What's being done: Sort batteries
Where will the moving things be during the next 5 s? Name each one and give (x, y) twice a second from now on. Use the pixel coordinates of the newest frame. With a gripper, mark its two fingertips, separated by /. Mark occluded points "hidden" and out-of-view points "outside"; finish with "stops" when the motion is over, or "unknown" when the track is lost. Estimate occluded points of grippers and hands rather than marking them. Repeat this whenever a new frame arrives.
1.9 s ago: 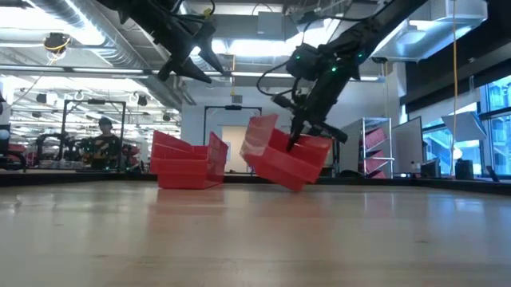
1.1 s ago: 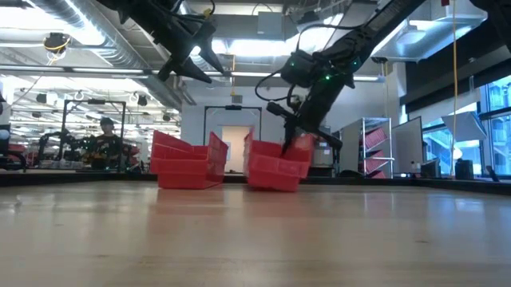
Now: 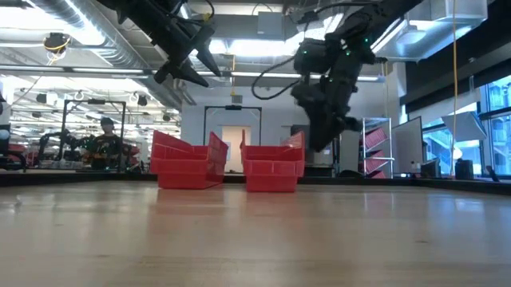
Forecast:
red plastic bin: (272, 163) (250, 163) (239, 163) (237, 163) (237, 163) (238, 163) (238, 163) (239, 163) (239, 163) (235, 163) (234, 163)
robot's left gripper: (208, 84)/(219, 75) (208, 84)/(219, 75) (207, 85)/(219, 76) (207, 85)/(218, 77) (151, 124)/(165, 121) (162, 153)/(166, 153) (175, 151)/(178, 150) (158, 154)/(162, 154) (156, 154)/(159, 154) (156, 154)/(159, 154) (152, 142)/(155, 142)
robot's right gripper: (312, 148)/(317, 151) (275, 152)/(276, 153) (265, 160)/(266, 160) (264, 156)/(264, 157) (273, 133)/(274, 133) (268, 157)/(269, 157) (267, 156)/(268, 156) (286, 131)/(286, 131) (271, 134)/(271, 134) (262, 133)/(262, 133) (278, 94)/(278, 94)

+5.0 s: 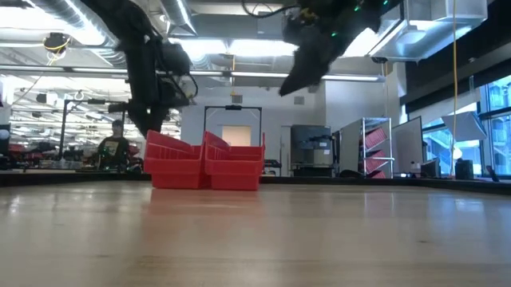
blue-grey plastic basket: hidden hidden hidden hidden hidden hidden hidden hidden (103, 157) (184, 153) (228, 166)
robot's left gripper: (152, 142)/(155, 142) (142, 136)/(142, 135) (160, 140)/(161, 140) (146, 120)/(146, 120) (81, 48)/(81, 48) outside outside (15, 187)/(16, 187) (140, 176)/(140, 176) (185, 172)/(185, 171) (206, 179)/(212, 176)
robot's right gripper: (278, 94)/(278, 94) (297, 100)/(297, 100) (299, 105)/(299, 105) (300, 105)/(300, 105) (290, 97)/(290, 97) (286, 93)/(287, 93) (287, 94)/(287, 94) (288, 95)/(288, 95) (312, 113)/(312, 113) (319, 116)/(319, 116) (323, 118)/(323, 118)

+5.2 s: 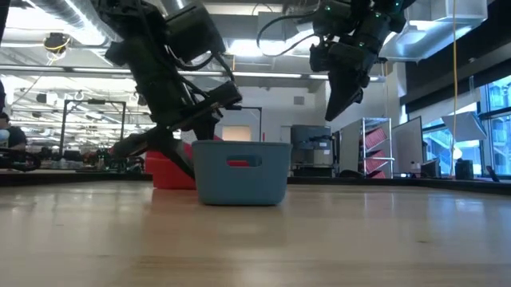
blue-grey plastic basket: (242, 172) (242, 173) (243, 173) (243, 173) (262, 171) (309, 168) (370, 155) (320, 156) (293, 165) (285, 170) (283, 171)
robot's left gripper: (202, 180)/(216, 173) (172, 128)/(189, 115) (117, 117)/(128, 111) (96, 130)/(102, 125) (88, 126)/(94, 120) (89, 124)/(96, 117) (96, 123)/(102, 117) (95, 123)/(102, 117) (96, 123)/(103, 119) stops
robot's right gripper: (327, 119)/(327, 120) (358, 116)/(358, 116) (295, 96)/(303, 114) (269, 126)/(296, 141) (277, 164)/(290, 169) (309, 166)/(310, 166) (384, 139)/(384, 139) (333, 148)/(333, 148) (312, 162)/(312, 162) (299, 168)/(299, 168) (297, 167)/(302, 169)

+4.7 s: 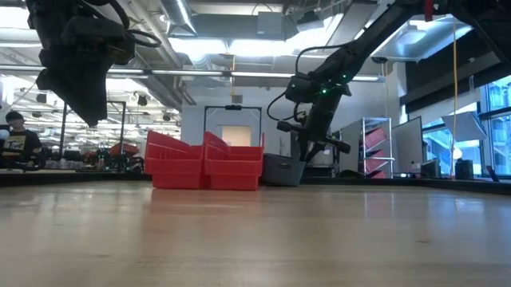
robot's left gripper: (99, 124)/(107, 119) (99, 124)/(107, 119) (102, 116)/(111, 110) (121, 88)/(129, 79) (125, 86)/(132, 77) (125, 86)/(133, 77) (126, 85)/(133, 78) (126, 86)/(133, 79) (126, 86)/(133, 79) (137, 77)/(142, 69) (132, 70)/(136, 60)
robot's right gripper: (299, 168)/(299, 168) (293, 165)/(304, 170) (294, 130)/(307, 136) (298, 19)/(306, 38) outside outside outside (417, 17)/(417, 18) (402, 52)/(402, 52) (403, 79)/(403, 79) (401, 85)/(401, 85)

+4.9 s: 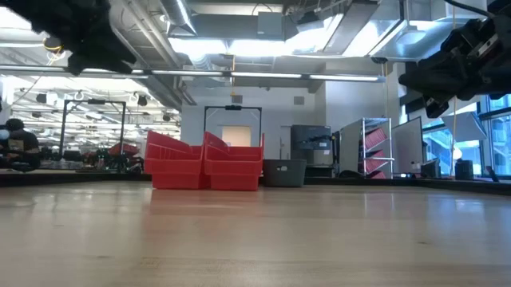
robot's left gripper: (134, 69)/(138, 61) (142, 80)/(141, 68) (137, 88)/(134, 84) (130, 86)/(130, 85) stops

